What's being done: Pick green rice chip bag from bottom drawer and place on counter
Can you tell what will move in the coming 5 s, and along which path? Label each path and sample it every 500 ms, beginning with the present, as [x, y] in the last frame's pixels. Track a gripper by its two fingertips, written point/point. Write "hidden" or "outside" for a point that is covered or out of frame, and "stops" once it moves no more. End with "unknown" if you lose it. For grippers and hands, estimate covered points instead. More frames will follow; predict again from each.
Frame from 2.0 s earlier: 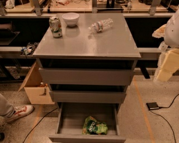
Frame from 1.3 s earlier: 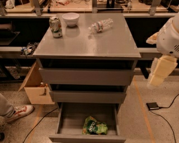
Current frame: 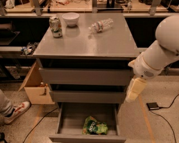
robot gripper: [128, 101]/[128, 65] [117, 110]/[119, 79] [113, 115]/[115, 85] [110, 122]/[113, 93] [104, 130]/[108, 103] [99, 132]/[104, 108] [97, 130]/[102, 108] [97, 130]/[102, 109] [96, 131]/[102, 112] [96, 132]/[101, 113] [95, 133]/[101, 115]

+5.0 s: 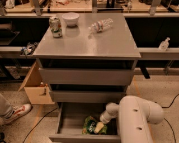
robot gripper: [95, 133]/[101, 115] [95, 133]/[100, 116] [94, 134]/[99, 116] [93, 134]/[98, 116] [92, 132]/[96, 114] [91, 132]/[96, 113] [94, 132]/[98, 115] [94, 133]/[98, 116] [94, 134]/[98, 117] [95, 133]/[98, 118] [95, 132]/[97, 121]

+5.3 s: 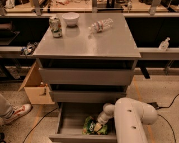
green rice chip bag: [95, 127] [93, 121] [94, 117] [96, 115] [98, 109] [99, 101] [100, 97] [101, 89] [102, 80] [105, 74] [107, 67]
robot gripper: [95, 131]/[96, 123] [95, 125]/[96, 116] [96, 122]/[97, 112] [98, 119]/[99, 110] [100, 115]/[102, 104] [101, 107]/[102, 96] [102, 103]/[102, 92] [103, 95]/[103, 84] [104, 87]/[104, 75] [108, 81]/[107, 68] [112, 74]/[111, 61]

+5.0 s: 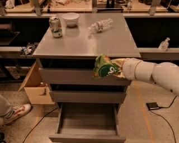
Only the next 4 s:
green rice chip bag: [107, 67] [108, 64] [109, 56] [107, 46] [103, 37] [98, 34] [96, 32] [94, 33] [92, 33]
robot gripper: [112, 74]/[111, 61] [113, 71]/[111, 58] [115, 64]/[113, 50] [113, 51]/[110, 38] [108, 41]/[105, 29] [103, 37]/[100, 25] [101, 35]/[97, 23] [101, 39]/[95, 18] [102, 43]/[93, 12]

